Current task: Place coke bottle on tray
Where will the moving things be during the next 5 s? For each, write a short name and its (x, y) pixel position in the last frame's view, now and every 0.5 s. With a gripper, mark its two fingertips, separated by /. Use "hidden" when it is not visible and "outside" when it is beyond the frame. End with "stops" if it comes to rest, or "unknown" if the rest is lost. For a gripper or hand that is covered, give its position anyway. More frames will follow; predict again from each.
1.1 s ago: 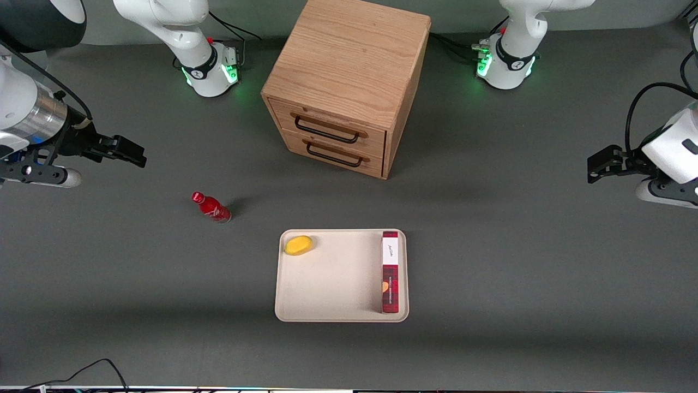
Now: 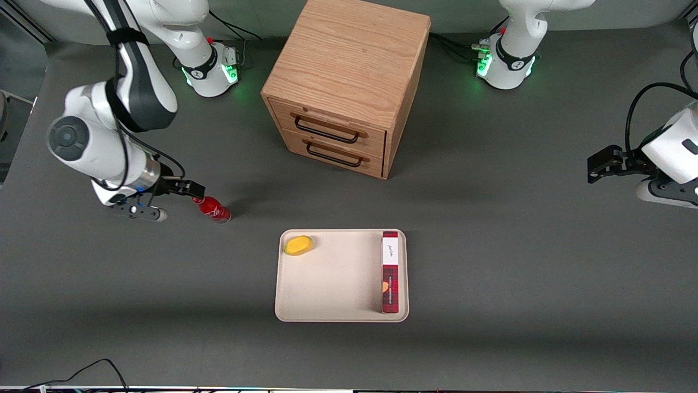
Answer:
red coke bottle: (213, 207) (213, 207) (212, 207) (200, 204) (179, 199) (254, 251) (286, 278) (289, 287) stops
gripper: (171, 191)/(202, 196) (188, 199)/(216, 204) (197, 201)/(209, 203) (183, 197)/(194, 198) (151, 178)/(165, 178) (239, 238)/(251, 242) (273, 273)/(283, 279) (273, 279)/(284, 285) (239, 252)/(272, 268) (129, 167)/(176, 172) (86, 146)/(126, 149)

